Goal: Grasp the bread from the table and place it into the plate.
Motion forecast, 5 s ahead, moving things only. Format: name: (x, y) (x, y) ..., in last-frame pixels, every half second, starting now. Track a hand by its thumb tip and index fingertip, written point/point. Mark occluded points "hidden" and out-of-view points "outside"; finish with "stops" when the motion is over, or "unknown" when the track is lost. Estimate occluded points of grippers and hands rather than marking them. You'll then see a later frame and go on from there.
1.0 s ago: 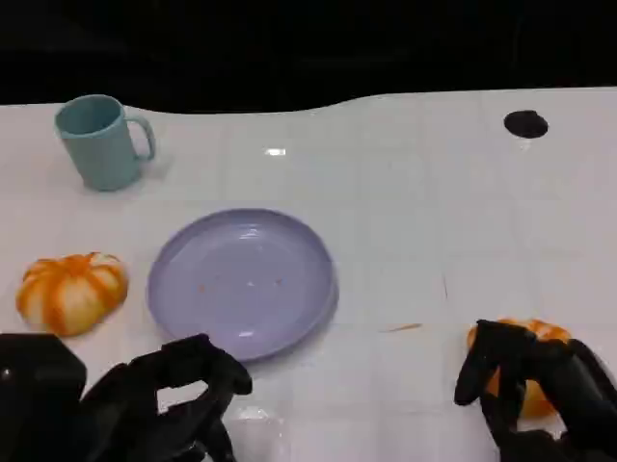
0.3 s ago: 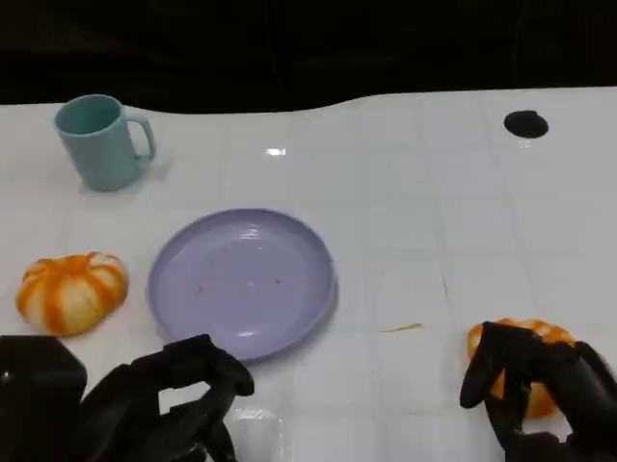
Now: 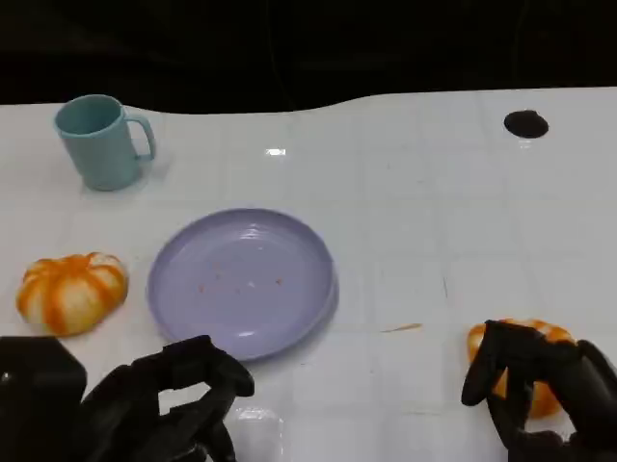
orange-striped bread roll: (522, 368) (522, 368) (522, 368) (522, 368) (522, 368) (516, 357) (514, 338) (501, 316) (437, 287) (352, 275) (290, 280)
left robot hand: (228, 385)/(248, 391) (228, 385)/(248, 391) (228, 385)/(248, 391) (230, 387)/(251, 393) (234, 389)/(253, 395) (238, 389)/(257, 396) (242, 387)/(261, 394) (244, 385)/(264, 393) (246, 386)/(266, 393) (249, 389)/(269, 396) (251, 393)/(271, 399)
right robot hand: (492, 397)/(469, 400) (496, 398)/(455, 370) (517, 422)/(468, 323) (523, 434)/(470, 320) (526, 428)/(480, 331) (514, 404)/(482, 324) (501, 375)/(484, 310) (486, 353)/(476, 298) (423, 328)/(413, 273) (340, 312)/(330, 256) (286, 309)/(269, 250)

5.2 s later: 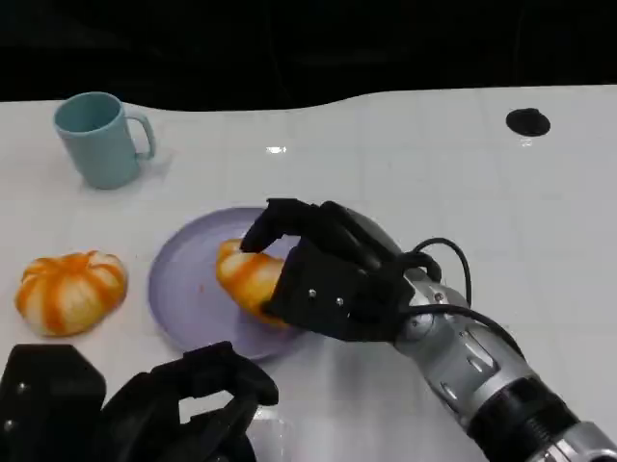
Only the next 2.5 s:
orange-striped bread roll: (265, 282) (253, 298) (245, 308) stops
right robot hand: (264, 308)/(245, 247) (271, 304)/(244, 234) (296, 318)/(262, 240) (358, 347)/(327, 298) (433, 371)/(408, 370) (475, 390)/(452, 392)

